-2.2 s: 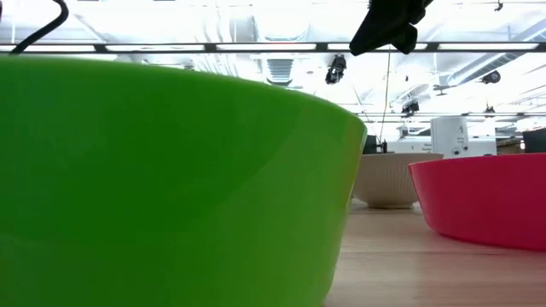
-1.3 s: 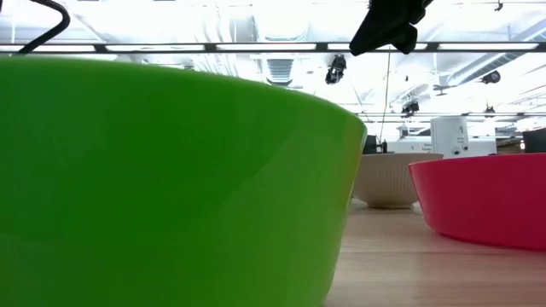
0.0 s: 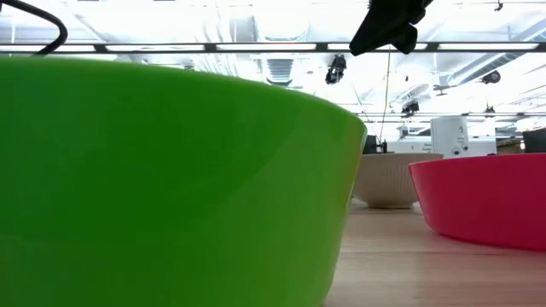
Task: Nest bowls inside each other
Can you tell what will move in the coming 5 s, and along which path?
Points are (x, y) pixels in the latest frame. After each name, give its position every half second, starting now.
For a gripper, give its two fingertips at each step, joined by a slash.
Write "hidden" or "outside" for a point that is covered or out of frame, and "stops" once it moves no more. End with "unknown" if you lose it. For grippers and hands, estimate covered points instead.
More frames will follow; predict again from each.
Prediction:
green plastic bowl: hidden hidden hidden hidden (19, 26) (56, 28) (119, 32) (180, 61) (229, 82) (239, 72) (235, 66)
robot's left gripper: outside outside outside outside (55, 58)/(55, 58) (102, 64)/(102, 64) (148, 69)/(148, 69) (184, 81)/(184, 81) (217, 94)/(218, 94) (225, 81)/(226, 81) (210, 77)/(210, 76)

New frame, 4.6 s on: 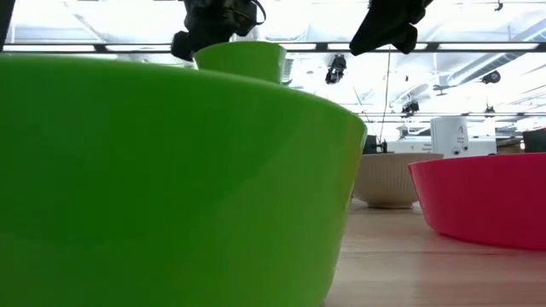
green plastic bowl: (240, 68) (234, 66) (246, 62) (250, 66) (241, 80) (247, 88) (253, 96) (260, 101) (265, 102) stops
robot's left gripper: (221, 77)/(222, 77) (213, 73)/(214, 73) (230, 69)/(231, 68) (218, 74)/(219, 74) (212, 86)/(213, 85) (209, 99)/(210, 99) (219, 99)/(220, 99) (230, 109)/(231, 109) (228, 113)/(228, 113) stops
robot's right gripper: (352, 49)/(353, 53) (352, 49)/(353, 53) (352, 49)/(353, 53) (352, 49)/(353, 53) (352, 49)/(353, 53) (352, 49)/(353, 53) (352, 49)/(353, 53) (352, 49)/(353, 53) (351, 48)/(352, 52) (327, 46)/(330, 52) (302, 54)/(306, 60)

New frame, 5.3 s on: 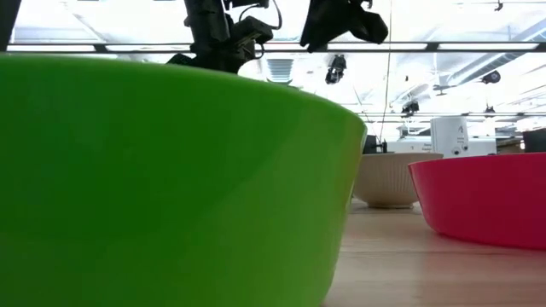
green plastic bowl: (262, 106) (260, 105) (263, 100) (265, 97) (268, 95) (270, 94) (271, 95) (269, 91) (274, 94) stops
robot's left gripper: (227, 106)/(229, 105) (225, 106)/(226, 106) (228, 102)/(229, 102) (233, 97)/(234, 97) (236, 96)/(237, 96) (236, 96)/(237, 96) (238, 92)/(239, 92) (237, 92)/(238, 91) (242, 90)/(243, 90) stops
robot's right gripper: (304, 46)/(309, 51) (313, 18)/(318, 23) (312, 27)/(316, 33) (312, 50)/(317, 54) (304, 57)/(310, 61) (304, 64)/(310, 68) (312, 78)/(318, 82) (296, 69)/(302, 74) (307, 78)/(313, 82) (310, 82)/(311, 82) (310, 82)/(311, 82)

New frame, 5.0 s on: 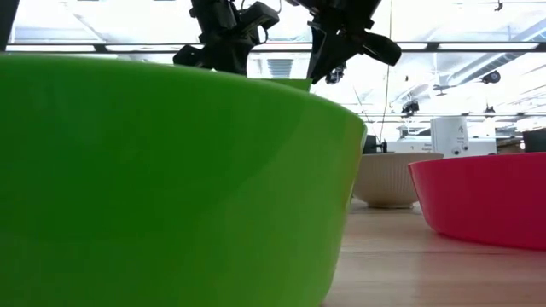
green plastic bowl: (276, 96) (276, 91) (276, 87) stops
robot's left gripper: (242, 90)/(243, 89) (241, 90)/(246, 87) (240, 81)/(246, 77) (239, 75)/(244, 72) (241, 75)/(246, 71) (240, 75)/(241, 74) stops

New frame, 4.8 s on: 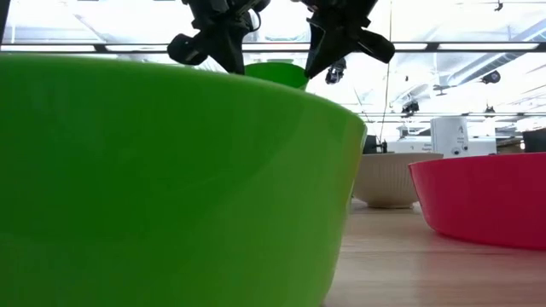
green plastic bowl: (274, 86) (274, 86) (274, 86) (274, 86) (275, 85) (275, 84) (277, 83) (280, 83) (281, 92) (285, 99) (313, 92)
robot's left gripper: (238, 75)/(241, 73) (240, 75)/(243, 73) (240, 74)/(243, 72) (240, 75)/(243, 73) (244, 73)/(247, 71) (250, 70)/(252, 68) (249, 67)/(253, 62) (248, 67)/(255, 59) (251, 52)/(257, 44) (246, 42)/(251, 34) (234, 55)/(240, 49)
robot's right gripper: (308, 77)/(308, 77) (308, 77)/(308, 77) (308, 77)/(308, 77) (308, 77)/(308, 77) (310, 78)/(310, 78) (310, 78)/(310, 78) (313, 81)/(313, 81) (316, 83)/(316, 83) (318, 87)/(318, 87) (319, 87)/(319, 87) (350, 74)/(350, 74)

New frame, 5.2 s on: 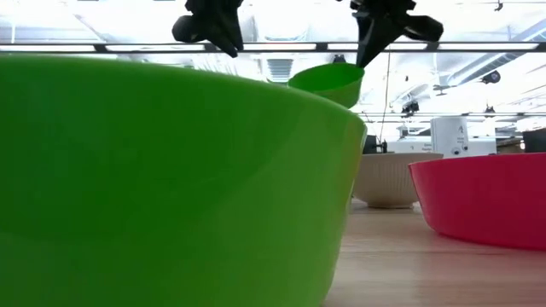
green plastic bowl: (327, 88) (354, 90) (406, 131) (402, 163) (400, 162) (400, 162) (400, 162) (399, 164) hidden hidden hidden
robot's left gripper: (234, 55)/(239, 49) (231, 62)/(237, 57) (227, 70)/(233, 66) (230, 69)/(236, 64) (230, 69)/(236, 64) (230, 69)/(236, 64) (230, 68)/(236, 63) (231, 67)/(236, 63) (231, 66)/(236, 61) (225, 69)/(230, 64) (217, 59)/(220, 52)
robot's right gripper: (360, 67)/(360, 67) (382, 65)/(382, 65) (394, 89)/(394, 89) (389, 101)/(389, 101) (384, 93)/(384, 93) (403, 103)/(403, 103) (419, 119)/(419, 119) (415, 129)/(415, 129) (413, 141)/(414, 141) (366, 81)/(367, 81) (345, 11)/(345, 11)

